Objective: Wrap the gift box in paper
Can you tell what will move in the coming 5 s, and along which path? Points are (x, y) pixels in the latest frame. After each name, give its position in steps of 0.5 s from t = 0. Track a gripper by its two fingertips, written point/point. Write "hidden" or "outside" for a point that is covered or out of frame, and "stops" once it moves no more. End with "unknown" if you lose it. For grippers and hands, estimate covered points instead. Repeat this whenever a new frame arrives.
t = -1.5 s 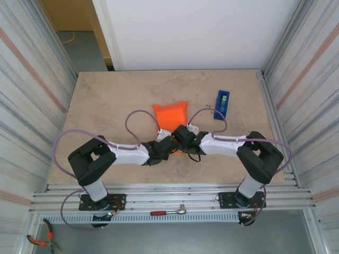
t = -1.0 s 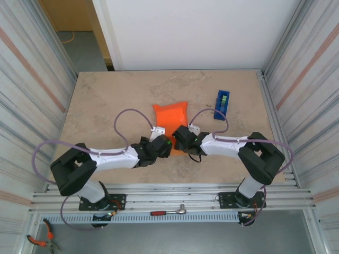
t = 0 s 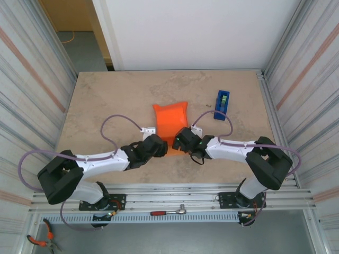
robot's left gripper: (150, 144)/(164, 144) (152, 148)/(164, 148) (156, 148)/(161, 147) (158, 148)/(160, 147) (155, 148)/(162, 148) (156, 145)/(162, 145) (158, 146)/(161, 146) (159, 146)/(159, 146) (154, 146)/(158, 146) (151, 144)/(160, 144) (143, 122)/(155, 120)
robot's right gripper: (178, 143)/(195, 147) (179, 144)/(193, 148) (181, 145)/(190, 148) (181, 144)/(190, 147) (182, 145)/(190, 147) (181, 144)/(190, 146) (185, 145)/(189, 146) (186, 146)/(186, 146) (181, 146)/(190, 148) (181, 144)/(192, 147) (188, 131)/(202, 136)

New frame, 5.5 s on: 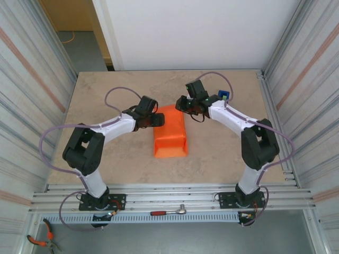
robot's left gripper: (149, 120)/(161, 120) (149, 119)/(161, 119) (145, 105)/(157, 104) (151, 112)/(164, 110) (155, 111)/(167, 109) (146, 111)/(159, 109) (141, 141)/(156, 142) (145, 144)/(161, 146) stops
robot's right gripper: (178, 106)/(182, 107) (176, 111)/(178, 112) (182, 99)/(191, 105) (178, 106)/(187, 113) (173, 102)/(181, 109) (184, 107)/(194, 115) (181, 143)/(195, 145) (179, 143)/(193, 145) (180, 142)/(194, 145) (179, 144)/(188, 146) (181, 145)/(189, 146)

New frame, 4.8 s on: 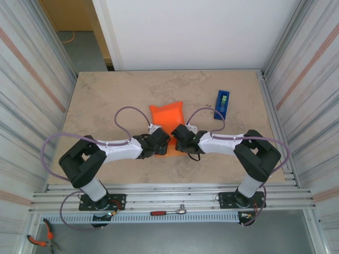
robot's left gripper: (147, 142)/(163, 145) (148, 143)/(163, 146) (149, 142)/(164, 145) (148, 143)/(164, 146) (147, 137)/(165, 141) (151, 119)/(167, 128) (163, 128)/(172, 143) stops
robot's right gripper: (180, 145)/(189, 146) (182, 144)/(187, 145) (182, 145)/(187, 146) (185, 145)/(185, 145) (189, 143)/(189, 143) (187, 137)/(195, 139) (196, 138)/(206, 144) (194, 140)/(204, 145) (192, 141)/(201, 146) (191, 144)/(199, 148) (190, 146)/(196, 148)

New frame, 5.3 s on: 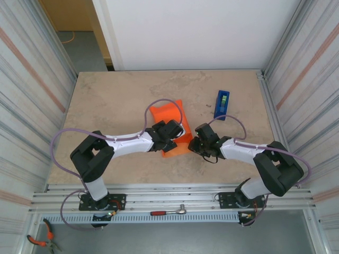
robot's left gripper: (162, 127)/(170, 142) (163, 127)/(170, 142) (162, 127)/(170, 142) (163, 127)/(170, 142) (162, 127)/(170, 142) (163, 128)/(171, 142) (163, 128)/(171, 142) (163, 128)/(170, 143) (163, 128)/(170, 143) (167, 121)/(177, 136) (138, 126)/(156, 132)
robot's right gripper: (191, 146)/(195, 148) (191, 146)/(191, 146) (187, 143)/(188, 143) (182, 141)/(183, 141) (177, 141)/(182, 143) (192, 142)/(192, 142) (187, 143)/(187, 143) (183, 147)/(183, 147) (183, 148)/(183, 148) (189, 143)/(189, 143) (194, 142)/(195, 142)

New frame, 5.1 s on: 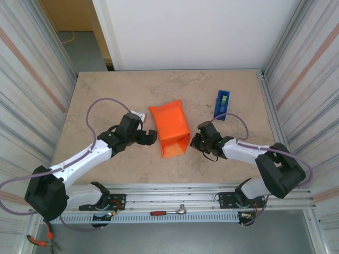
robot's left gripper: (136, 129)/(154, 134) (135, 135)/(153, 137) (133, 134)/(150, 134) (130, 135)/(147, 133) (130, 135)/(147, 132) (131, 141)/(147, 138) (135, 146)/(144, 144) (141, 149)/(147, 148) (148, 151)/(153, 151) (153, 149)/(159, 150) (150, 147)/(160, 147)
robot's right gripper: (193, 142)/(193, 142) (185, 142)/(185, 142) (178, 145)/(178, 145) (176, 143)/(176, 144) (175, 145)/(175, 145) (173, 144)/(174, 144) (172, 147)/(173, 147) stops

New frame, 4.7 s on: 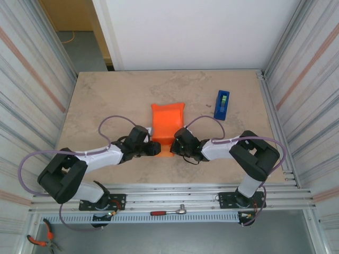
robot's left gripper: (154, 148)/(160, 148) (148, 148)/(158, 148) (151, 149)/(158, 149) (154, 148)/(155, 149) (148, 146)/(157, 146) (149, 150)/(154, 150) (153, 151)/(153, 151) (159, 146)/(159, 146) (160, 143)/(164, 143) (162, 145)/(168, 144) (159, 142)/(168, 142)

